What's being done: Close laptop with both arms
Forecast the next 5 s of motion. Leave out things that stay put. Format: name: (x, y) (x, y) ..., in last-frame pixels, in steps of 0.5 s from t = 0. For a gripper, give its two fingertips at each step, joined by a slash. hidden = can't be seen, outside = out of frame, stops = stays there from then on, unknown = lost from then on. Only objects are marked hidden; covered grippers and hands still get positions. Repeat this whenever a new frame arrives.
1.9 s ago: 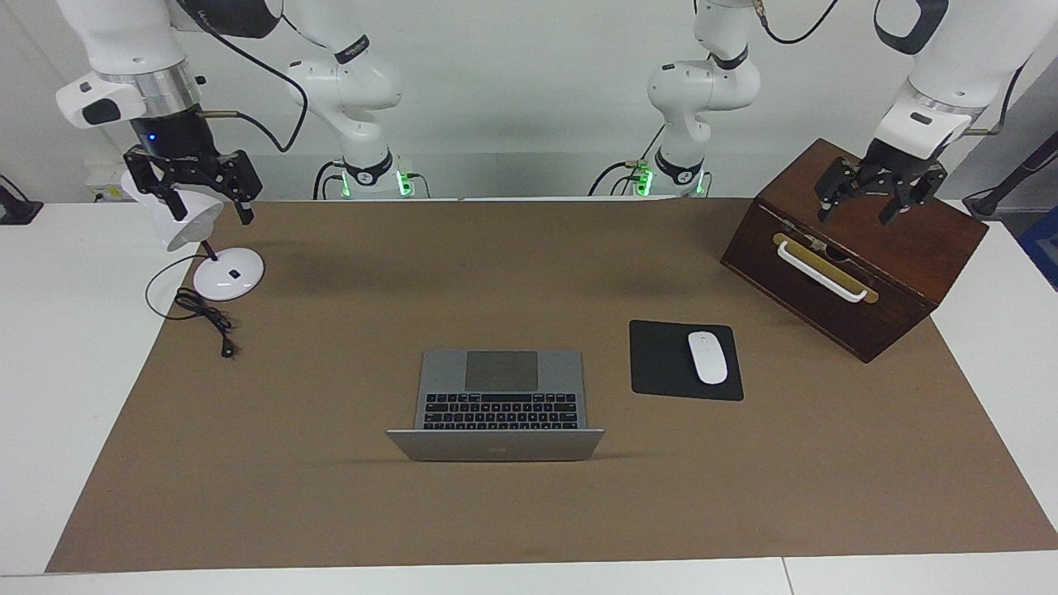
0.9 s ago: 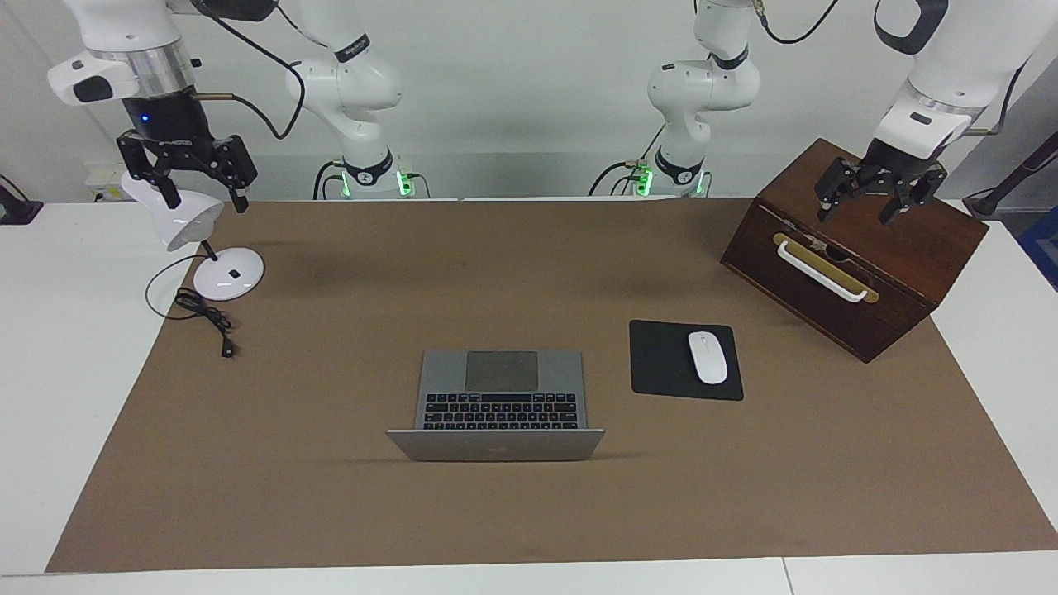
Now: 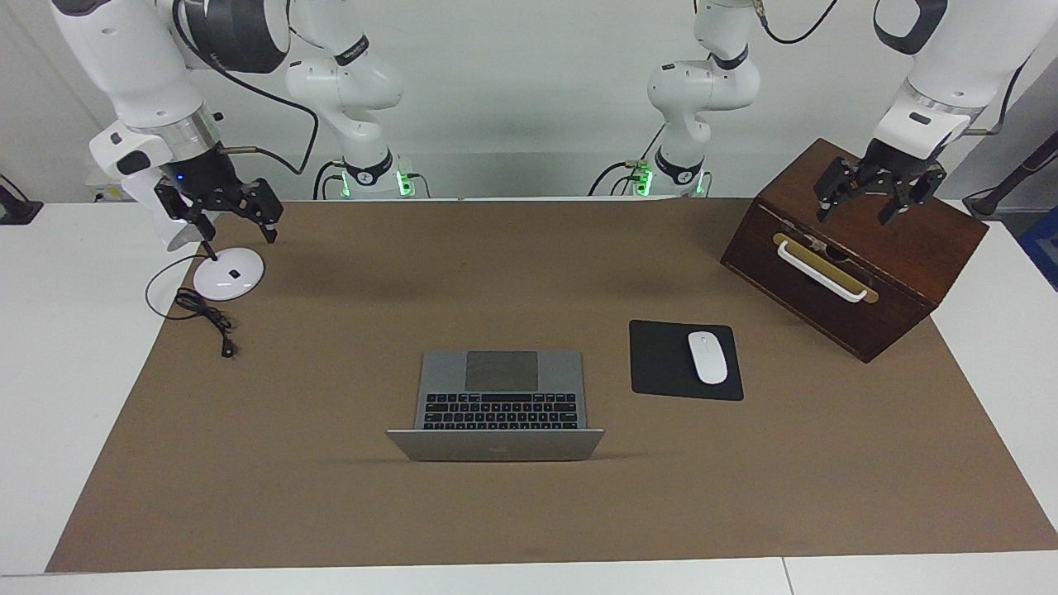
robot's left gripper: (828, 216)/(885, 217) (840, 231)/(862, 231) (863, 242)/(863, 242) (822, 271)/(823, 271) (742, 292)/(743, 292) (654, 307)/(655, 307) (615, 334)/(615, 335) (595, 354)/(595, 354) (571, 359)/(571, 360) stops
robot's right gripper: (215, 235)/(272, 237) (218, 230)/(275, 232) (218, 230)/(275, 232) (218, 230)/(275, 231) (213, 252)/(265, 254) (226, 324)/(242, 324) (270, 346)/(271, 346) (340, 390)/(341, 390) (405, 421)/(406, 420) (453, 424)/(454, 424) (450, 441)/(450, 441)

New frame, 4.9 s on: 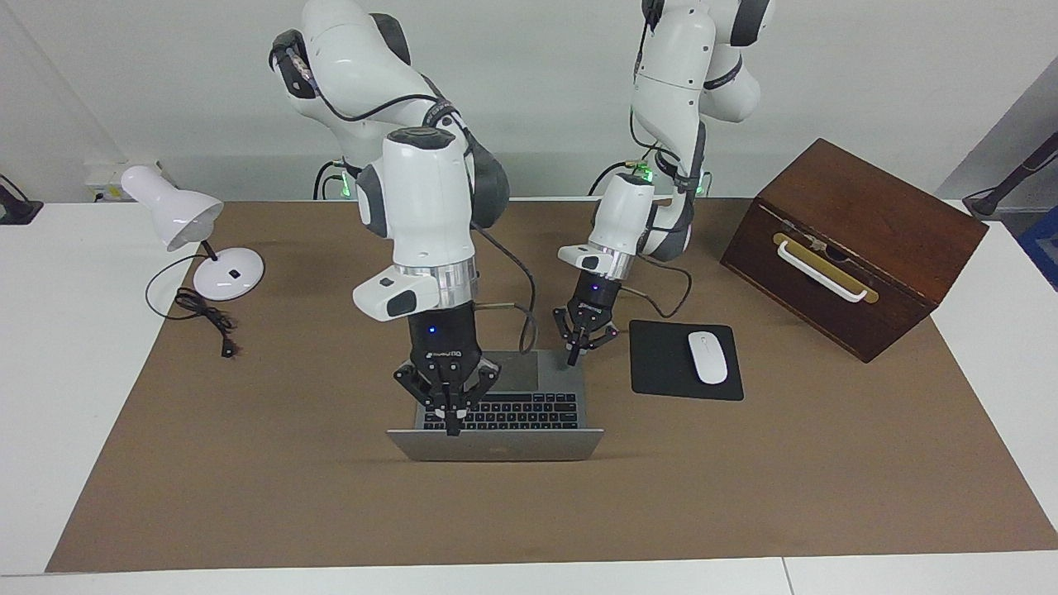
robot's right gripper: (450, 437)/(451, 437) (460, 451)/(460, 451) (475, 458)/(476, 458) (479, 460)/(480, 461) (498, 446)/(498, 446) (508, 434)/(508, 434) (513, 418)/(514, 418) (512, 405)/(513, 405) stops

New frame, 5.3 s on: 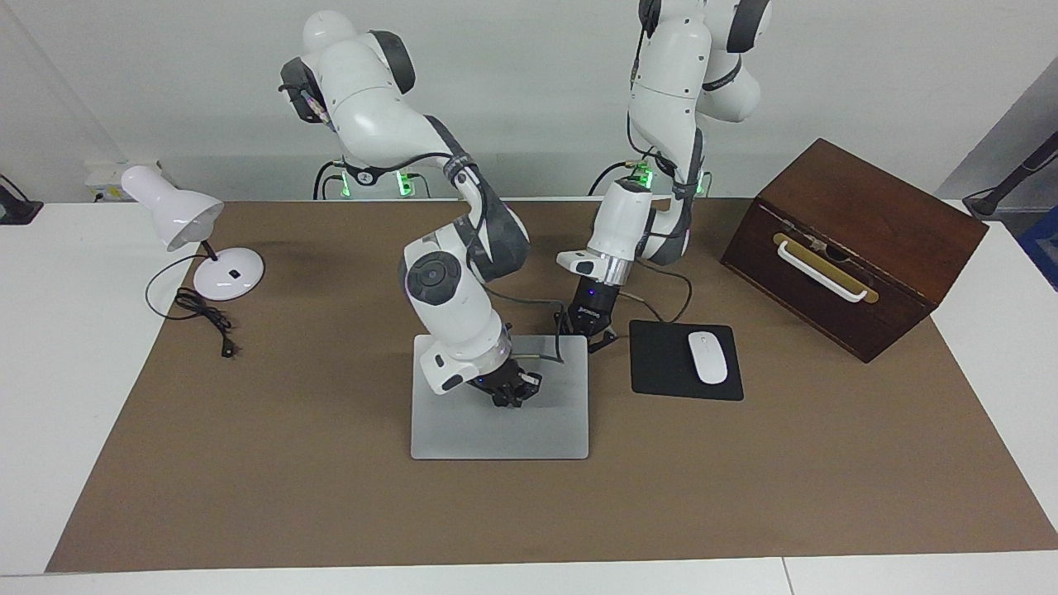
robot's left gripper: (574, 368)/(574, 368) (574, 368)/(574, 368) (574, 368)/(574, 368) (574, 368)/(574, 368) (574, 368)/(574, 368) (596, 367)/(596, 367) (639, 316)/(639, 316) (752, 243)/(770, 248) (837, 198)/(896, 201) (846, 220)/(904, 221) (832, 233)/(888, 235)
robot's right gripper: (517, 404)/(517, 404) (517, 407)/(517, 407) (517, 410)/(517, 410) (511, 398)/(511, 398) (473, 369)/(474, 369) (346, 332)/(378, 329) (194, 286)/(272, 268) (188, 239)/(256, 227) (201, 223)/(266, 218) (213, 219)/(277, 216) (217, 217)/(281, 215)

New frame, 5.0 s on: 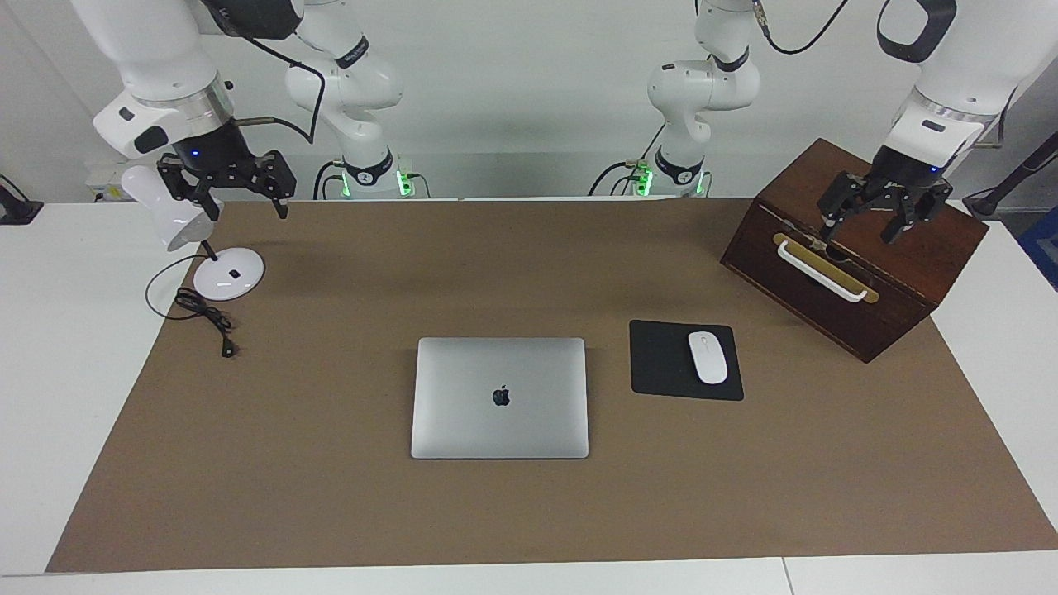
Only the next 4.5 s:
robot's left gripper: (831, 233)/(888, 235) (828, 234)/(884, 235) (831, 234)/(887, 233) (830, 233)/(886, 231) (822, 225)/(876, 224) stops
robot's right gripper: (218, 217)/(281, 215) (225, 235)/(286, 232) stops

